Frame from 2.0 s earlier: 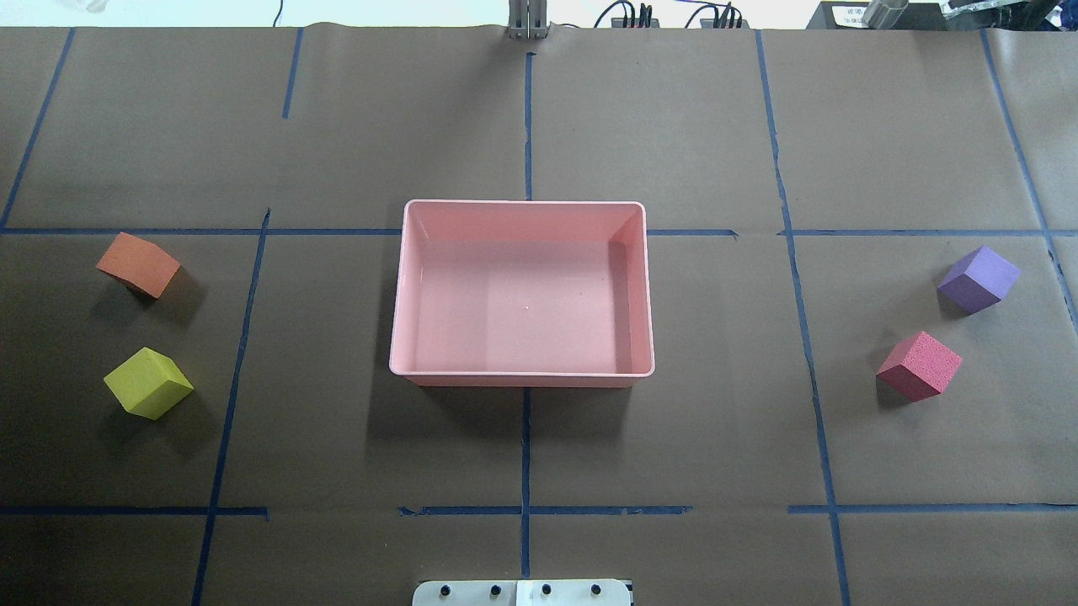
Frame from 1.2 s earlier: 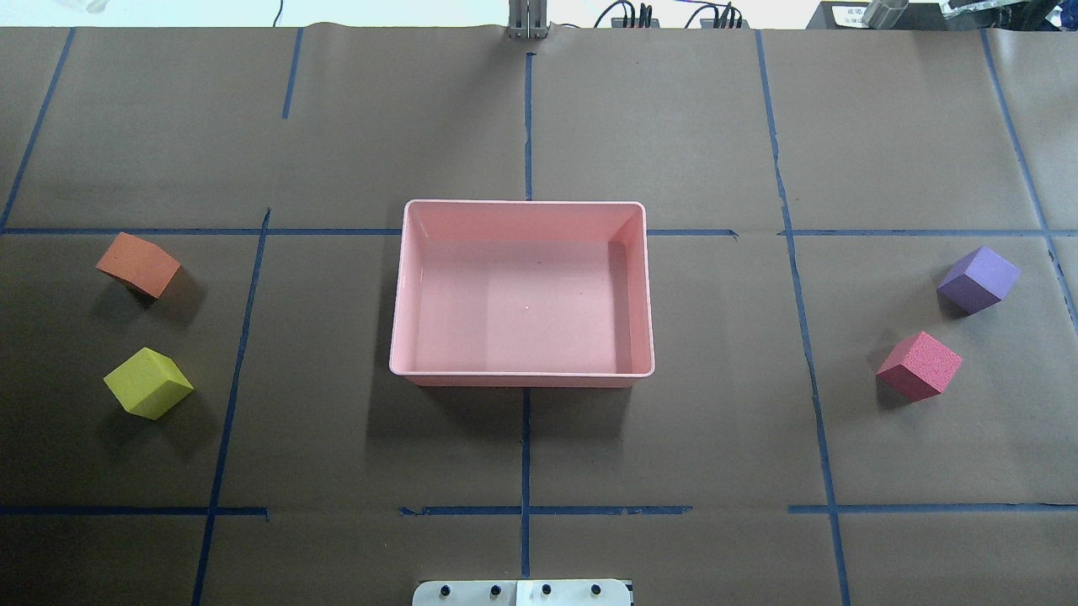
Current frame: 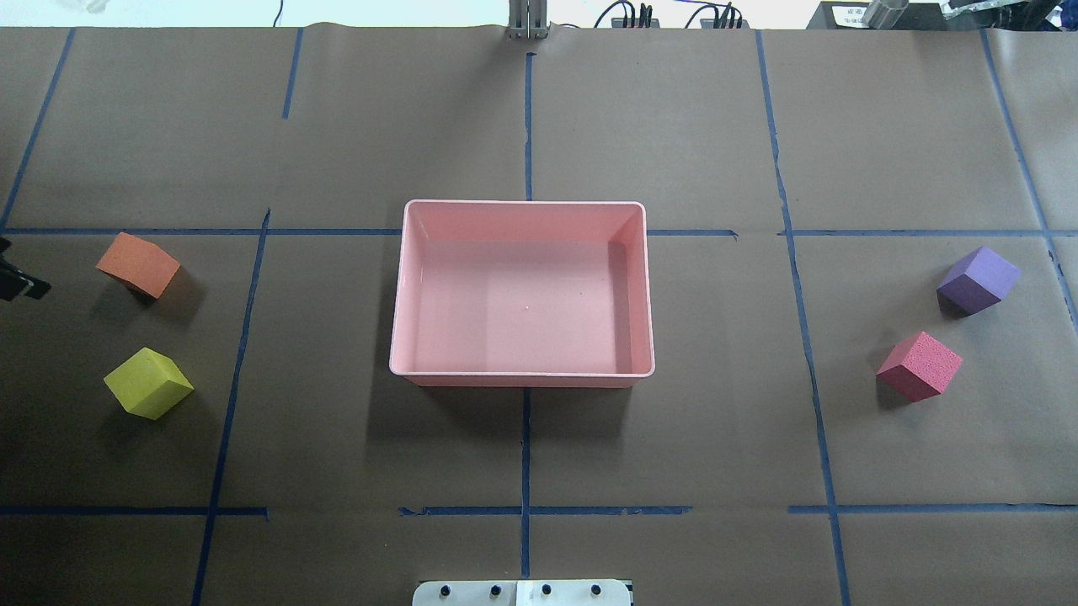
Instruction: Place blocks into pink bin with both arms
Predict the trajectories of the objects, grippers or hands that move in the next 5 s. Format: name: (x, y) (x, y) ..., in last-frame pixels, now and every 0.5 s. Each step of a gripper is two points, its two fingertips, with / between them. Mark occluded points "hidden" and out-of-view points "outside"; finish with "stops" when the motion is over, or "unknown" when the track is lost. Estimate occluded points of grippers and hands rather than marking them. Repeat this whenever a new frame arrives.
yellow block: (148, 382) (148, 382) (148, 382) (149, 382) (157, 381) (188, 368) (290, 308) (412, 283) (470, 296) stops
robot's left gripper: (4, 249)/(41, 289) (95, 307)/(130, 349) (127, 347)/(159, 388) (136, 367)/(167, 408) (143, 377)/(173, 415) (178, 366)/(198, 390) (276, 304)/(304, 320) (405, 280)/(443, 289) (453, 298)/(519, 309) (456, 304)/(523, 315) (455, 306)/(522, 318)
robot's right gripper: outside outside outside outside outside outside outside outside outside (1026, 298)/(1058, 260) (989, 290)/(1019, 252)

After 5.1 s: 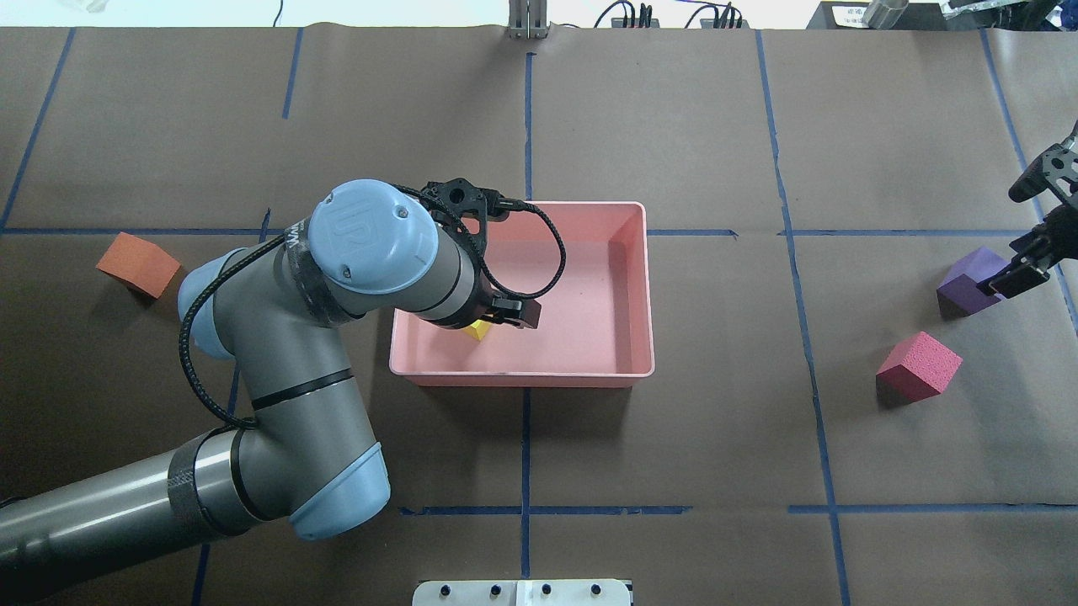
purple block: (979, 279) (979, 279) (966, 276) (940, 257) (840, 224) (728, 222) (609, 269) (557, 300) (522, 323) stops
robot's left gripper: (454, 306)/(520, 318) (450, 307)/(517, 320) (437, 309)/(502, 326) (373, 278)/(431, 310) (264, 223)/(311, 266) (155, 188)/(194, 236) (111, 190)/(147, 238) (103, 205)/(143, 246) (111, 217)/(158, 243) (118, 240)/(164, 263) (129, 269)/(172, 288)
robot's right gripper: (983, 291)/(1013, 253) (967, 304)/(995, 268) (957, 296)/(978, 274) (910, 262)/(939, 251) (818, 230)/(854, 230) (680, 223)/(721, 234) (561, 276)/(603, 292) (533, 285)/(600, 312) (537, 287)/(604, 314) (550, 292)/(616, 318) (552, 292)/(618, 318)

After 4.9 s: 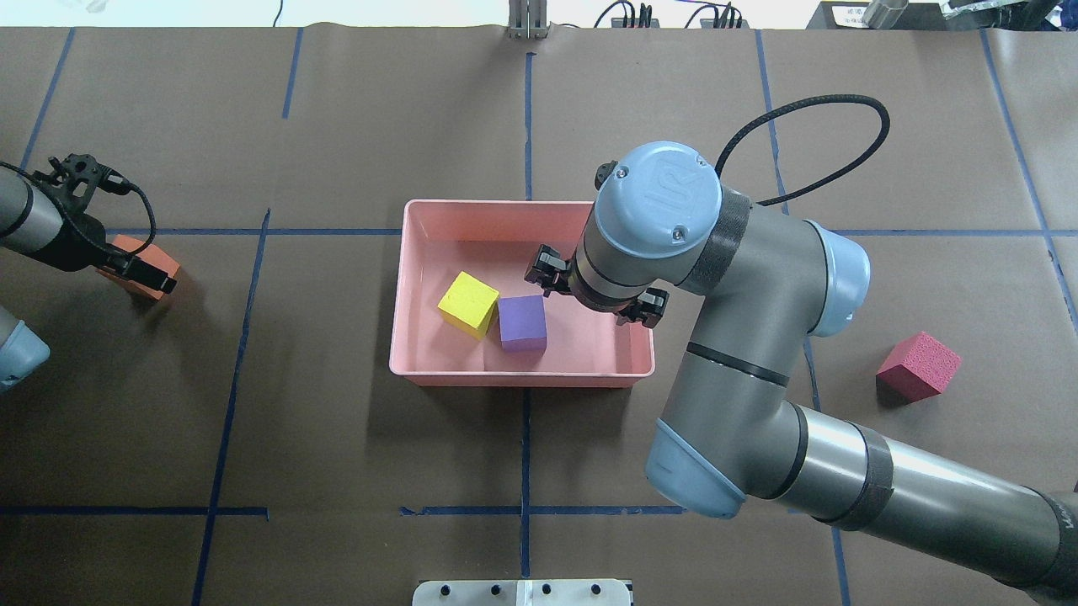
orange block: (140, 268) (166, 250) (205, 224) (293, 197) (431, 233) (586, 302) (602, 319) stops
robot's left gripper: (128, 267)/(172, 286) (154, 268)/(183, 281) (200, 226)/(231, 236) (297, 200)/(335, 204) (430, 238)/(474, 240) (466, 239)/(537, 244) (466, 242)/(537, 247) (463, 246)/(534, 251) (460, 250)/(530, 255) (456, 254)/(526, 260) (443, 256)/(511, 268)
robot's right gripper: (552, 292)/(618, 318) (554, 292)/(621, 315) (607, 277)/(678, 288) (741, 259)/(810, 250) (859, 266)/(923, 242) (923, 305)/(976, 274) (933, 358)/(975, 317) (913, 392)/(949, 348) (915, 396)/(948, 351) (909, 392)/(940, 351) (900, 383)/(924, 354)

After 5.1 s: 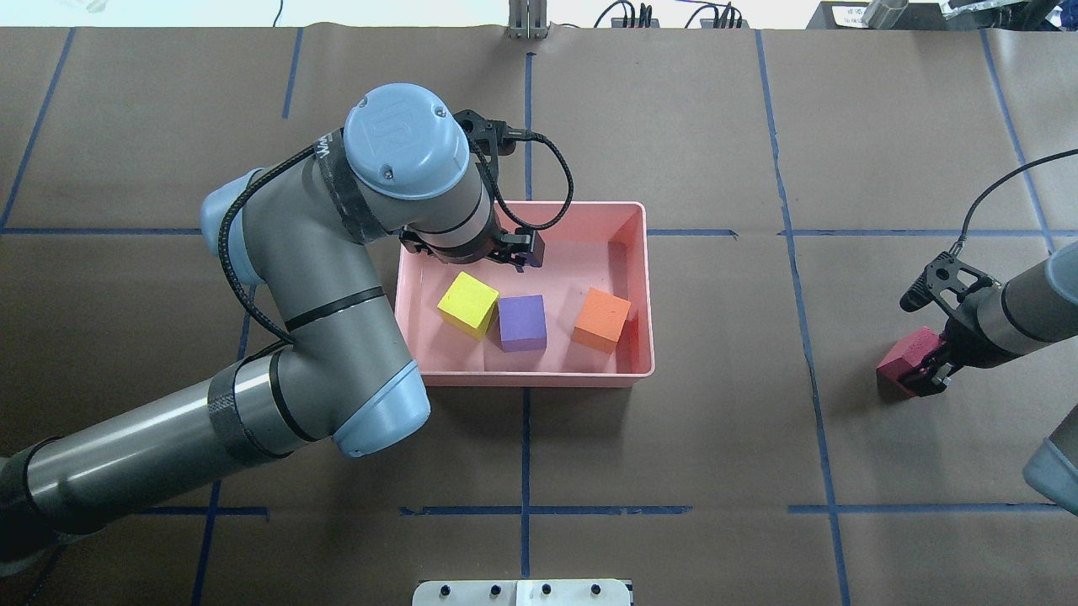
crimson block: (916, 362) (832, 328) (748, 294) (672, 267) (615, 259) (559, 250) stops
robot's left gripper: (434, 254)/(501, 269) (349, 226)/(407, 256) (211, 185)/(260, 224) (75, 185)/(123, 220) outside/(6, 257) outside outside outside outside outside outside
robot's right gripper: (895, 381)/(919, 354) (824, 348)/(858, 333) (705, 287)/(749, 284) (575, 258)/(623, 264) (510, 234)/(580, 246) (594, 196)/(663, 200) (736, 151)/(801, 145) (911, 159)/(971, 141) outside outside outside

